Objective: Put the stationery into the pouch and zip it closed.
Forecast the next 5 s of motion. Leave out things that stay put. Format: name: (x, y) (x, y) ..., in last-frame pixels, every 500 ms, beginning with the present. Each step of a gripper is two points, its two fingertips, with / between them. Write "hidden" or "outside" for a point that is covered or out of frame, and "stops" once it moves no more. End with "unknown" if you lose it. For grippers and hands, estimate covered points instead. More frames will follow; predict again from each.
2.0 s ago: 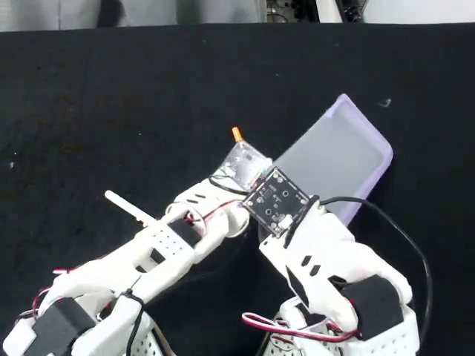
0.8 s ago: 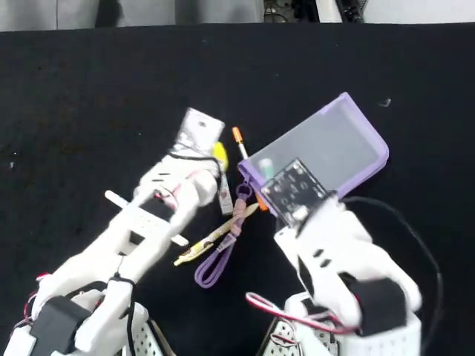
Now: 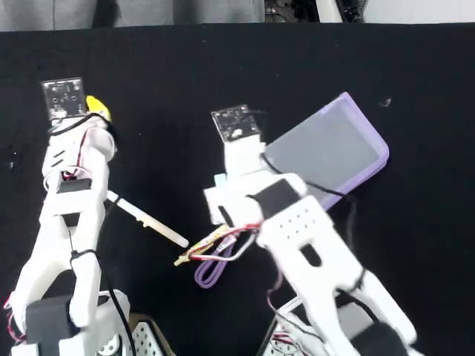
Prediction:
purple mesh zipper pouch: (315, 158) (315, 158) (316, 158) (318, 159) (326, 160) (331, 162) (331, 162) (331, 162) (331, 162) (331, 162) (333, 159)
left gripper: (82, 97)/(88, 96) (84, 108)/(89, 106) (85, 108)/(90, 107) (91, 108)/(96, 107) (123, 107)/(129, 107) (176, 118)/(188, 121) (223, 141)/(254, 151) (233, 155)/(263, 168) (236, 163)/(267, 179) (237, 169)/(266, 185) (249, 167)/(271, 183)
right gripper: (230, 178)/(261, 169) (232, 199)/(260, 194) (233, 202)/(250, 198) (243, 203)/(250, 201) (278, 200)/(285, 197) (291, 197)/(298, 195) stops

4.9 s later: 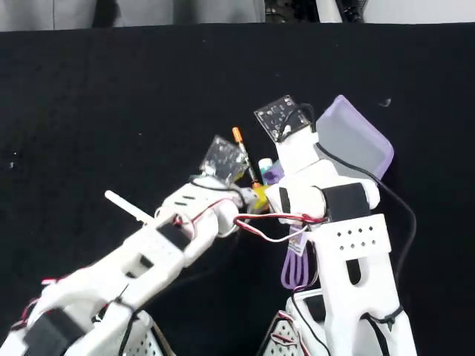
purple mesh zipper pouch: (331, 160) (340, 152) (341, 158) (340, 160) (340, 160) (341, 159) (343, 157) (343, 156) (344, 156) (347, 156) (351, 160)
left gripper: (250, 170)/(270, 186) (246, 154)/(276, 173) (239, 157)/(266, 172) (250, 167)/(276, 182) (256, 174)/(278, 188) (263, 177)/(278, 190) (263, 171)/(281, 182) (256, 160)/(285, 176) (260, 159)/(285, 173) (268, 155)/(282, 163) (267, 148)/(272, 151)
right gripper: (292, 197)/(300, 194) (295, 197)/(302, 194) (304, 196)/(312, 194) (304, 196)/(312, 194) (304, 196)/(312, 194) (305, 196)/(312, 194) (304, 196)/(312, 194) (304, 197)/(311, 194) (305, 196)/(313, 194) (309, 196)/(317, 194) (316, 196)/(323, 194)

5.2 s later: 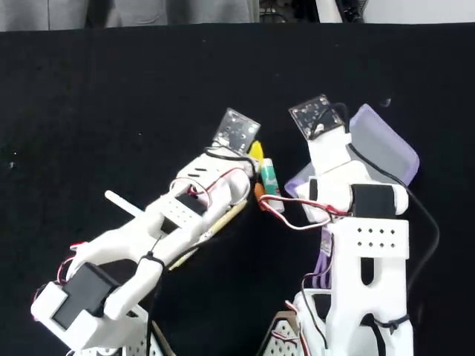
purple mesh zipper pouch: (354, 169) (354, 169) (355, 168) (356, 167) (357, 166) (357, 166) (359, 164) (347, 155) (306, 128) (275, 119) (272, 127)
left gripper: (252, 139)/(258, 142) (269, 157)/(281, 162) (265, 168)/(291, 182) (273, 175)/(297, 187) (278, 174)/(302, 186) (280, 172)/(304, 184) (290, 166)/(307, 178) (284, 156)/(289, 159) (240, 128)/(245, 130) (210, 113)/(215, 114) (207, 127)/(212, 128)

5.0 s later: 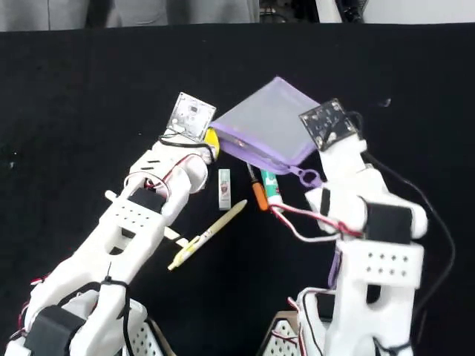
purple mesh zipper pouch: (272, 127) (285, 132) (292, 136) (297, 139) (295, 132) (269, 108) (230, 92) (157, 87) (83, 82) (86, 80) (108, 78)
left gripper: (207, 127)/(212, 128) (222, 135)/(227, 137) (226, 137)/(243, 146) (235, 136)/(259, 151) (245, 120)/(265, 129) (220, 96)/(230, 100) (184, 87)/(190, 89) (113, 86)/(117, 85) (42, 86)/(45, 82) (43, 87)/(46, 82) (65, 85)/(68, 81)
right gripper: (327, 196)/(335, 194) (330, 198)/(337, 196) (330, 198)/(337, 196) (330, 198)/(337, 196) (330, 197)/(345, 193) (332, 193)/(383, 176) (332, 181)/(405, 161) (286, 168)/(342, 153) (240, 155)/(278, 144) (238, 156)/(259, 149) (246, 150)/(256, 146)

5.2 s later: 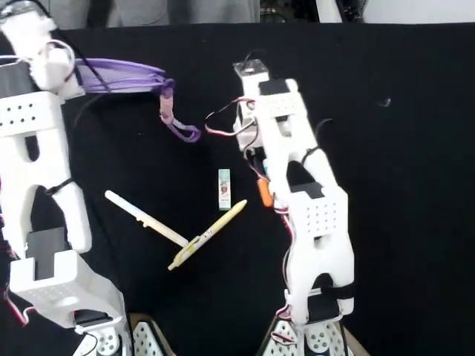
purple mesh zipper pouch: (119, 77) (126, 74) (137, 80) (163, 90) (208, 106) (221, 110) (225, 108) (232, 108) (234, 107) (170, 93) (107, 79)
orange-capped marker: (257, 165) (258, 124) (246, 76) (233, 68) (275, 90) (270, 97) (249, 99) (238, 101) (236, 106) (162, 96) (89, 87)
left gripper: (76, 85)/(79, 80) (82, 83)/(85, 78) (95, 87)/(98, 83) (119, 92)/(122, 88) (164, 105)/(167, 101) (178, 109)/(181, 104) (183, 109)/(186, 104) (190, 111)/(193, 107) (190, 111)/(193, 107) (127, 102)/(129, 97) (63, 92)/(66, 88)
right gripper: (249, 147)/(256, 145) (247, 103)/(255, 100) (233, 59)/(245, 56) (217, 44)/(231, 37) (261, 73)/(282, 63) (261, 87)/(283, 79) (242, 92)/(263, 88) (234, 91)/(257, 86) (236, 89)/(269, 76) (202, 125)/(234, 110) (168, 161)/(199, 144)

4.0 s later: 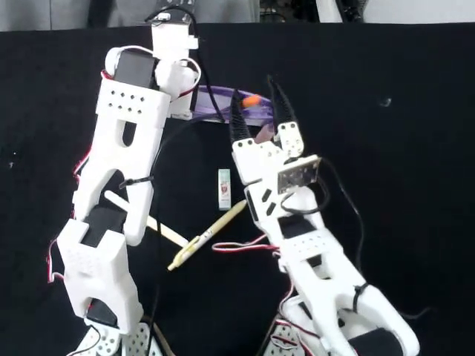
purple mesh zipper pouch: (234, 107) (170, 93) (107, 79) (43, 65) (27, 66) (32, 66) (31, 66) (55, 64) (101, 66) (159, 79) (178, 94)
orange-capped marker: (236, 106) (162, 96) (89, 87) (15, 77) (2, 79) (5, 78) (4, 78) hidden hidden hidden hidden
pastel white pen: (147, 219) (147, 219) (147, 219) (147, 219) hidden hidden hidden hidden (184, 138) (200, 128) (196, 124)
left gripper: (190, 111)/(193, 107) (127, 102)/(129, 97) (63, 92)/(66, 88) (0, 83)/(2, 79) outside outside outside outside (56, 80)/(58, 76) (113, 88)/(116, 84) (134, 97)/(137, 93)
right gripper: (236, 89)/(269, 76) (202, 125)/(234, 110) (168, 161)/(199, 144) (134, 197)/(163, 178) (132, 216)/(150, 194) (132, 218)/(145, 202) (134, 214)/(140, 208) (146, 177)/(155, 168) (166, 123)/(180, 112) (183, 114)/(203, 103) (178, 116)/(204, 106)

